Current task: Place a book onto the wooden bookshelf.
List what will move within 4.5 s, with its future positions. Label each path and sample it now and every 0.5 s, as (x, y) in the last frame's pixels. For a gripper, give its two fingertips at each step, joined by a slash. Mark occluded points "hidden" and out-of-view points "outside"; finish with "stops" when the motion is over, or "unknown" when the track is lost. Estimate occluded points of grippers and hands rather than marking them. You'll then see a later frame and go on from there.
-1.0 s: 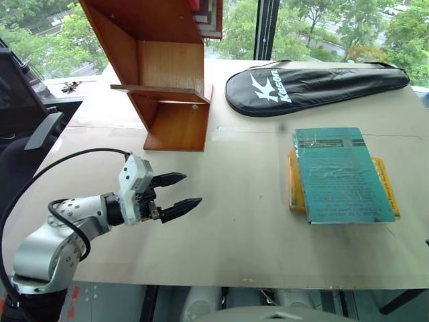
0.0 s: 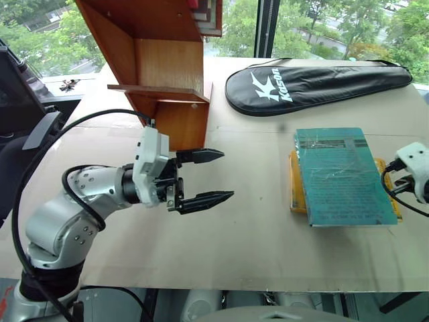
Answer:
teal book: (339, 174) (319, 172) (297, 170) (274, 172) (274, 172) (267, 167) (259, 160) (243, 146) (208, 113) (174, 79)
yellow book: (343, 184) (323, 183) (300, 181) stops
left gripper: (225, 154)/(234, 193) (211, 162)/(221, 198) (195, 170)/(206, 204) (187, 172)/(200, 203) (198, 175)/(211, 183) (215, 173)/(219, 175) (225, 167)/(223, 170) (223, 160)/(218, 162) (201, 123)/(198, 118) (180, 85)/(177, 74)
right gripper: (383, 182)/(385, 193) (365, 173)/(367, 185) (346, 162)/(350, 175) (309, 165)/(313, 180) (347, 178)/(337, 194) (343, 174)/(326, 203) (339, 166)/(318, 200) (341, 147)/(318, 182) (335, 127)/(312, 164) (330, 107)/(307, 147)

